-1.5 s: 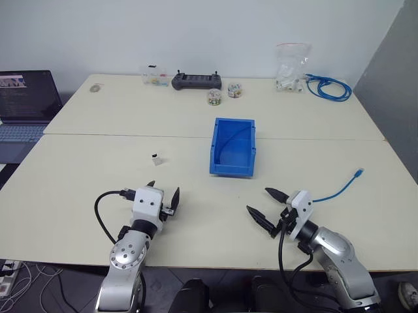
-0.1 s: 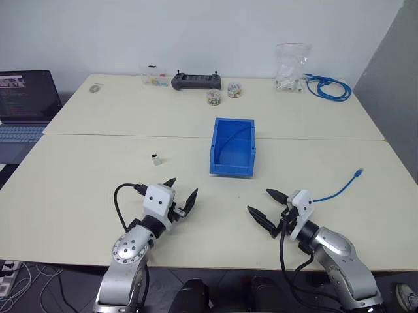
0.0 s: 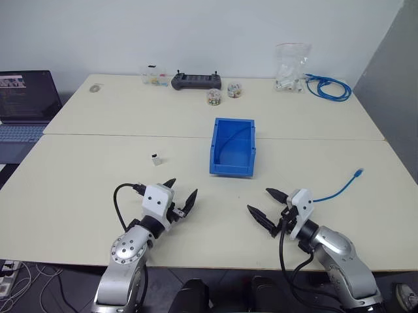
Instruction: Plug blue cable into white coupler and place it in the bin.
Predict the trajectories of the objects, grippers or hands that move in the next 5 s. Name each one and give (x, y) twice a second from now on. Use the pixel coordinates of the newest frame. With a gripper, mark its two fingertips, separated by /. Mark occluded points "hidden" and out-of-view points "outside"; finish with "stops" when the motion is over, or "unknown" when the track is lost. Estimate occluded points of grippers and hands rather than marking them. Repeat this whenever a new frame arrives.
short blue Ethernet cable: (331, 196) (331, 196) (331, 196) (331, 195) (329, 194) (327, 193) (327, 193) (327, 193) (333, 187) (338, 171) (275, 199)
left gripper: (176, 178)/(198, 188) (208, 173)/(225, 191) (239, 168)/(253, 194) (257, 167)/(268, 198) (254, 167)/(265, 197) (251, 166)/(262, 197) (250, 166)/(262, 196) (251, 165)/(263, 195) (248, 164)/(260, 194) (226, 168)/(239, 197) (186, 187)/(197, 215)
right gripper: (265, 188)/(247, 205) (302, 182)/(278, 194) (339, 175)/(310, 183) (365, 169)/(336, 176) (373, 168)/(345, 172) (382, 167)/(354, 168) (369, 169)/(343, 170) (362, 173)/(336, 169) (352, 167)/(345, 164) (327, 141)/(322, 142) (237, 191)/(237, 197)

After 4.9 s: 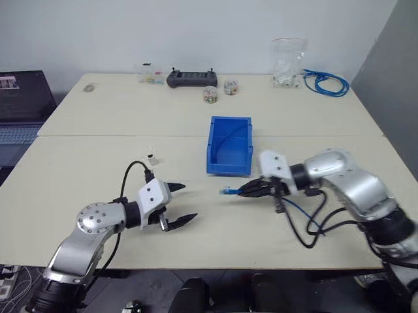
short blue Ethernet cable: (278, 198) (263, 204) (247, 210) (240, 212) (242, 215) (270, 181) (299, 148) (303, 141) (302, 136) (303, 135) (305, 131)
left gripper: (186, 186)/(198, 213) (186, 192)/(195, 221) (185, 198)/(191, 228) (189, 205)/(192, 228) (195, 217)/(195, 222) (214, 201)/(214, 205) (232, 185)/(233, 188) (234, 184)/(234, 188) (233, 183)/(234, 187) (234, 186)/(236, 190) (232, 184)/(235, 191)
right gripper: (238, 190)/(238, 194) (232, 194)/(233, 209) (226, 198)/(228, 223) (230, 200)/(230, 229) (232, 192)/(229, 221) (240, 190)/(234, 215) (248, 188)/(240, 209) (237, 172)/(232, 189) (232, 173)/(227, 184) (233, 174)/(231, 178) (235, 171)/(233, 175)

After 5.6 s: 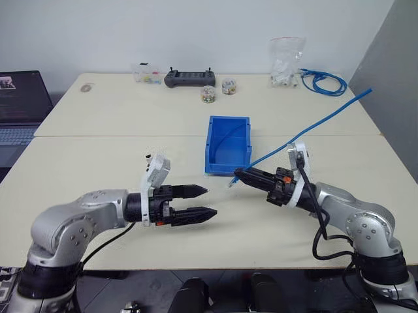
short blue Ethernet cable: (299, 135) (297, 135) (296, 133) (296, 133) (296, 133) (293, 140) (289, 148) (272, 153) (247, 163) (249, 167) (246, 172)
small white coupler: (151, 160) (157, 157) hidden hidden hidden hidden (217, 208) stops
left gripper: (208, 190)/(217, 212) (146, 176)/(180, 179) (144, 164)/(176, 162) (138, 162)/(170, 158) (149, 160)/(159, 160) (173, 176)/(181, 180) (203, 196)/(208, 205) (216, 204)/(220, 215) stops
right gripper: (236, 169)/(234, 173) (238, 170)/(236, 173) (236, 168)/(234, 171) (236, 168)/(234, 171) (237, 168)/(235, 171) (237, 175)/(235, 179) (238, 184)/(236, 189) (228, 187)/(226, 192) (216, 193)/(214, 198) (218, 194)/(217, 200) (218, 196)/(217, 202)

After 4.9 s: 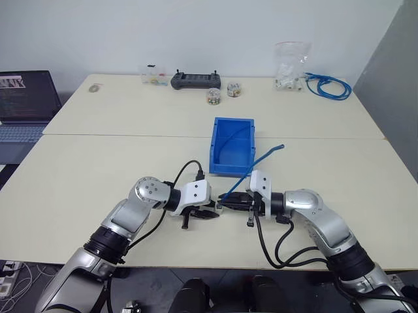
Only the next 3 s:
short blue Ethernet cable: (248, 171) (239, 173) (227, 178) (229, 178) (251, 148) (254, 110) (246, 119)
small white coupler: (219, 209) (218, 210) (216, 212) (217, 213) (220, 197) (225, 164) (228, 159)
left gripper: (216, 205)/(219, 216) (215, 206)/(219, 216) (214, 207)/(217, 218) (214, 208)/(218, 218) (202, 203)/(206, 226) (199, 176)/(207, 203) (198, 166)/(208, 193)
right gripper: (219, 196)/(217, 202) (216, 198)/(215, 204) (212, 200)/(212, 206) (214, 201)/(214, 207) (220, 181)/(219, 186) (225, 141)/(224, 144) (253, 127)/(244, 140)

